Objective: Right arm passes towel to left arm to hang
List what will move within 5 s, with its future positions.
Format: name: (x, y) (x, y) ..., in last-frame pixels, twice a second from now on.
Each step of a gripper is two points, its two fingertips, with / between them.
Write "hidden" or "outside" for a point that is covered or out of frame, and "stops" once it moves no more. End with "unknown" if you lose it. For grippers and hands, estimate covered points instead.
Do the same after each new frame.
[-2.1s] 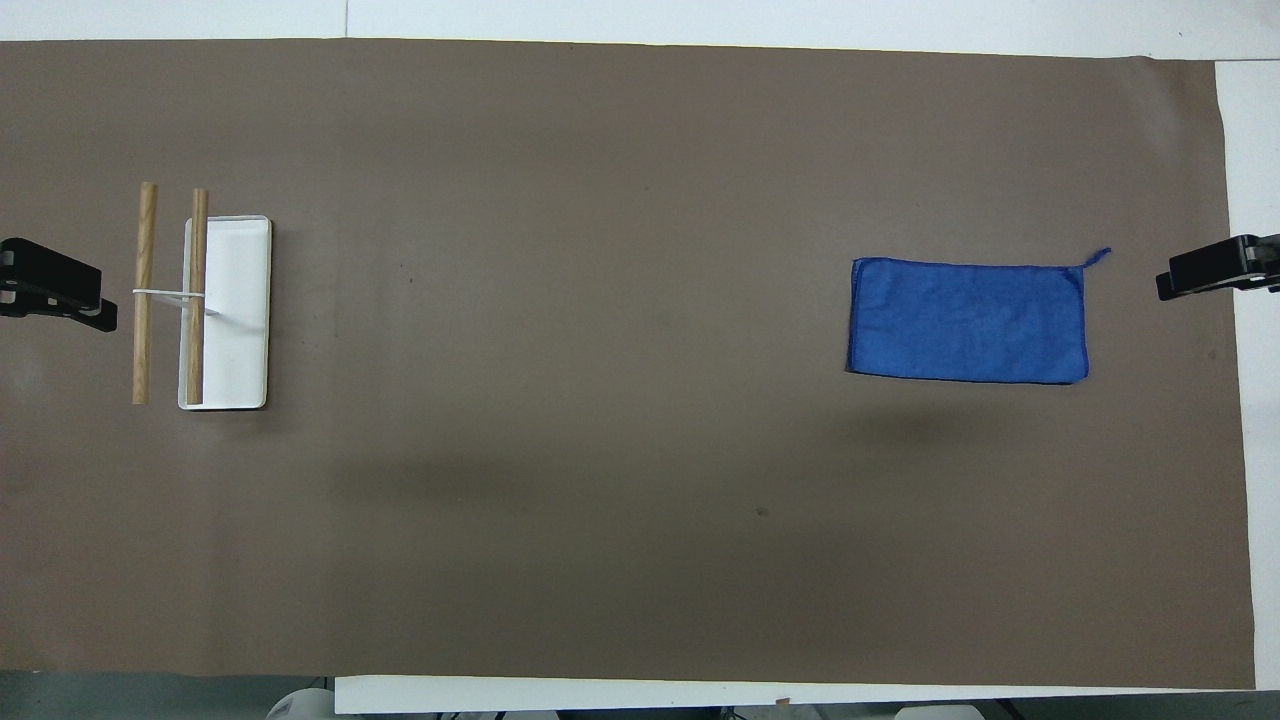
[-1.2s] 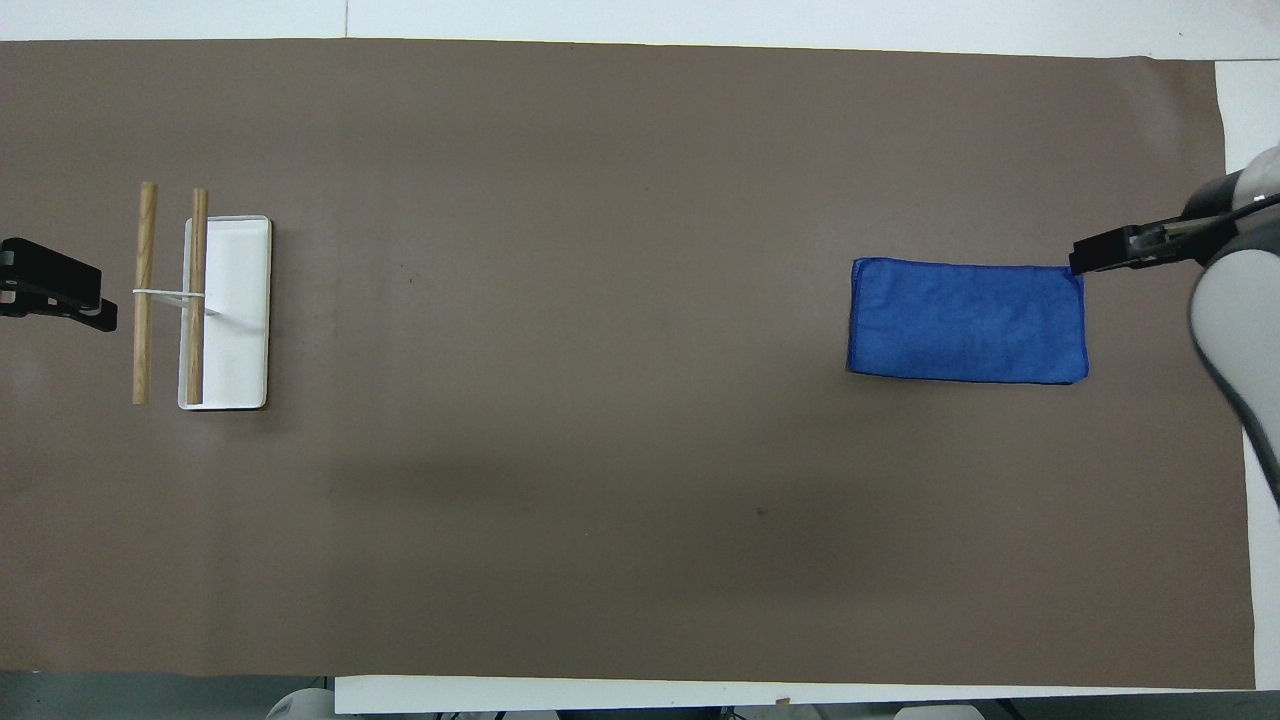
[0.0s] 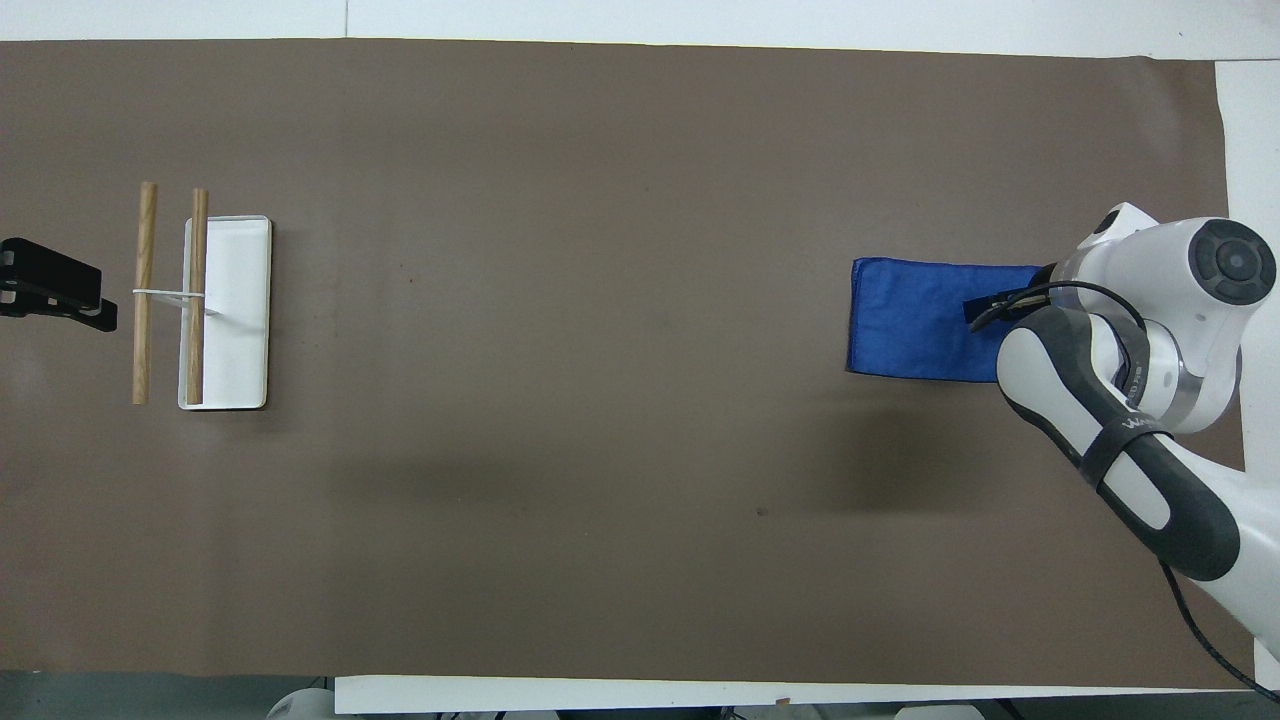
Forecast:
blue towel: (968, 320) (975, 320) (965, 320) (843, 326) (699, 315) (554, 304) (468, 306) (458, 314) stops
robot's left gripper: (101, 318)/outside (101, 318)/outside (101, 318)/outside (101, 318)/outside (106, 315)/outside (232, 258)/(167, 344) (317, 224)/(332, 324) (394, 295)/(409, 392) (401, 274)/(434, 365) (393, 247)/(430, 328) (438, 278)/(454, 316)
robot's right gripper: (1037, 303)/(972, 313) (1010, 305)/(999, 308) (1018, 307)/(1012, 308) (889, 307)/(883, 305) (731, 296)/(727, 291) (571, 267)/(568, 260) (496, 270)/(494, 261) stops

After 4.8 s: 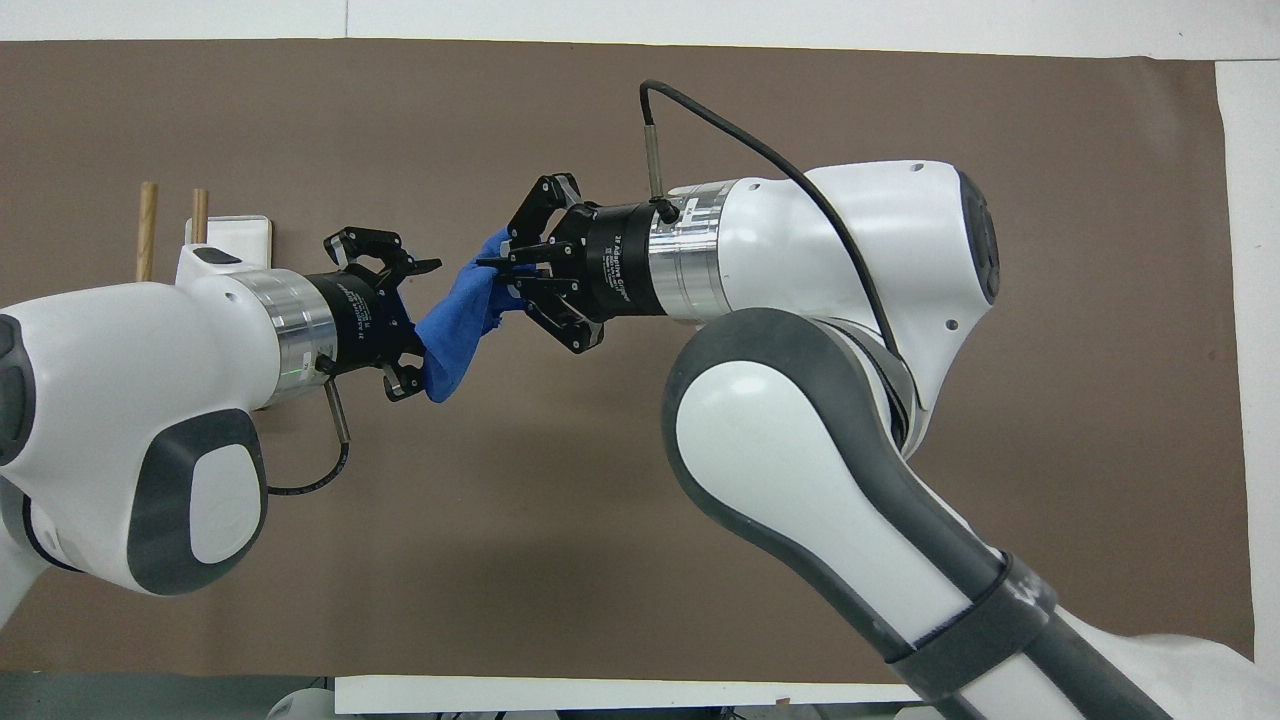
blue towel: (460, 316) (458, 316) (455, 314) (438, 306) (371, 300) (305, 280) (230, 251) (190, 238) (154, 227) (151, 234) (149, 258)
robot's left gripper: (428, 266)/(455, 330) (444, 293)/(446, 297) (433, 286)/(434, 288) (403, 257)/(404, 259) (289, 220)/(290, 222) (245, 240)/(246, 242) (157, 207)/(158, 209) (100, 187)/(101, 189) (33, 181)/(34, 184) (33, 178)/(34, 180) (38, 245)/(39, 247)
robot's right gripper: (490, 276)/(488, 268) (490, 276)/(488, 268) (491, 276)/(488, 268) (543, 307)/(518, 239) (799, 300)/(715, 265) (1077, 251)/(986, 247) outside/(1176, 246) outside/(1171, 254) (1278, 256)/(1165, 262) stops

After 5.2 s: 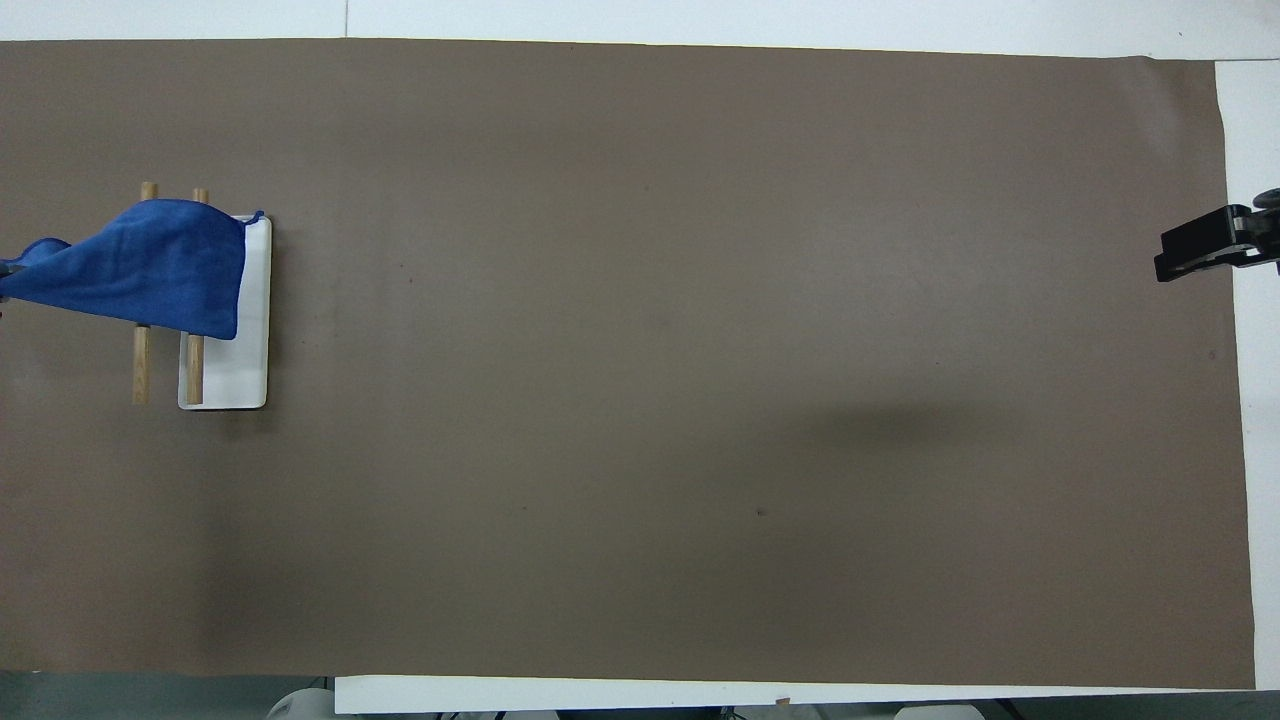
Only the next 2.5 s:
blue towel: (146, 270) (161, 274) (193, 272) stops
robot's left gripper: (18, 270)/(19, 273) (24, 277)/(26, 288) (14, 250)/(18, 310) (22, 226)/outside (73, 279)/outside (100, 274)/outside

